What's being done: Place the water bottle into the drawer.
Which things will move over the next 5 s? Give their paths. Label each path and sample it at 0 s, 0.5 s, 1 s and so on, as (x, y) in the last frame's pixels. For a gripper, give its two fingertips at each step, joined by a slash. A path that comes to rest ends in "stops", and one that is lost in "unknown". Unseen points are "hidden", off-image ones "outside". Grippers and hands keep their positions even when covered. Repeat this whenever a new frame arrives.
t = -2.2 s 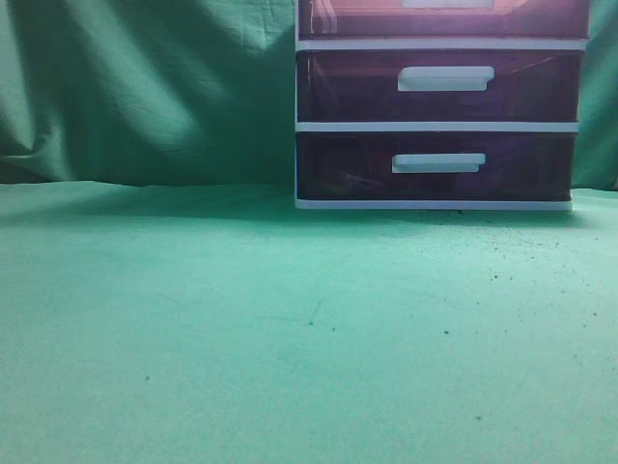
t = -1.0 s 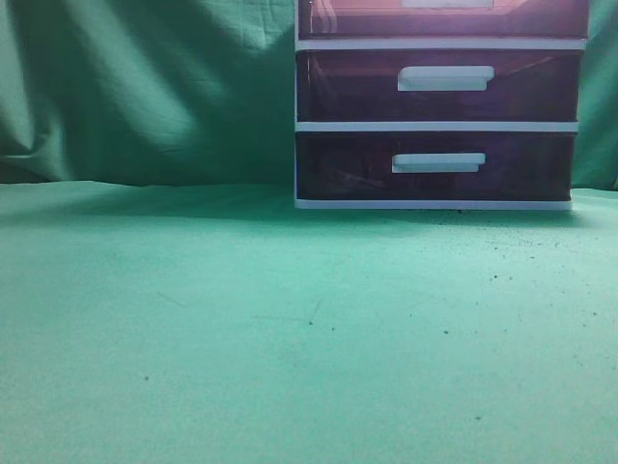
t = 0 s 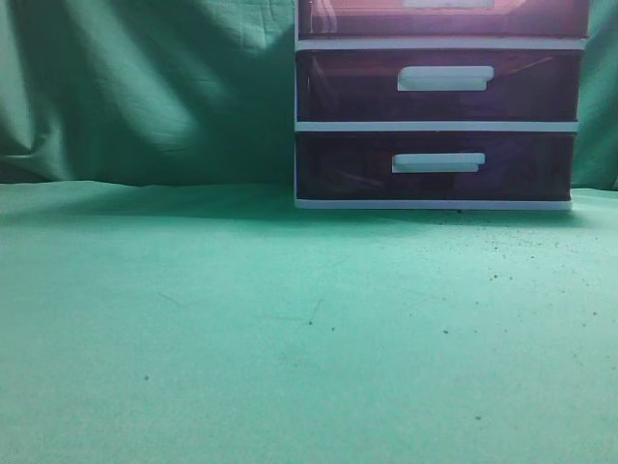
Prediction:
clear plastic water bottle: hidden hidden hidden hidden hidden (6, 60) (17, 47) (32, 30) (41, 19) stops

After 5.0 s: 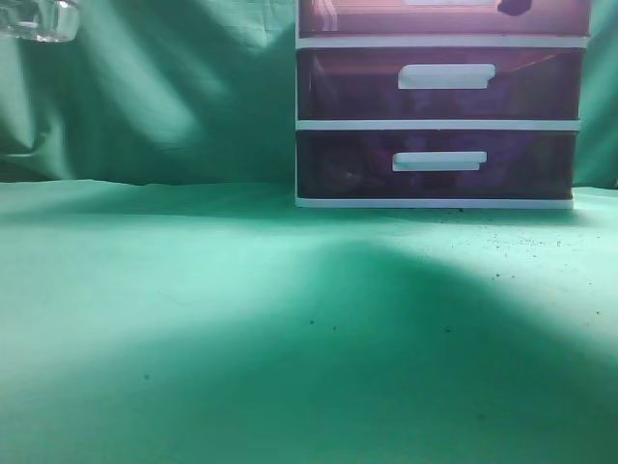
clear plastic water bottle: (39, 19) (36, 19) (33, 20) (36, 16) (46, 6) hidden hidden (326, 8) (330, 9) (385, 9) (439, 10)
translucent purple drawer with white handle: (442, 17) (442, 17) (445, 17) (453, 15) stops
right gripper: (500, 10)/(515, 14) (467, 7)/(496, 33) (476, 5)/(509, 36) (551, 11)/(568, 16) (568, 7)/(586, 13) (558, 10)/(577, 17) (557, 13)/(576, 19) (555, 16)/(575, 23) (553, 14)/(572, 22) (547, 12)/(566, 20) (541, 10)/(561, 17)

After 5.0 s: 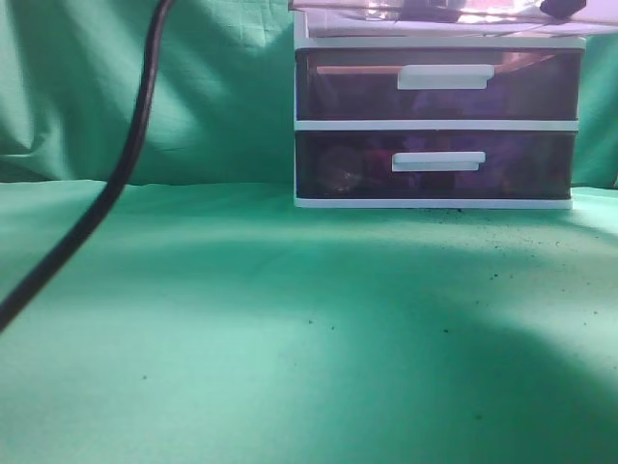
clear plastic water bottle: (439, 10) (442, 11) (430, 14) (427, 17) stops
right gripper: (541, 10)/(561, 17) (544, 12)/(562, 19) (519, 11)/(535, 15) (477, 5)/(509, 28) (440, 4)/(484, 35) (422, 14)/(467, 28) outside outside outside outside outside

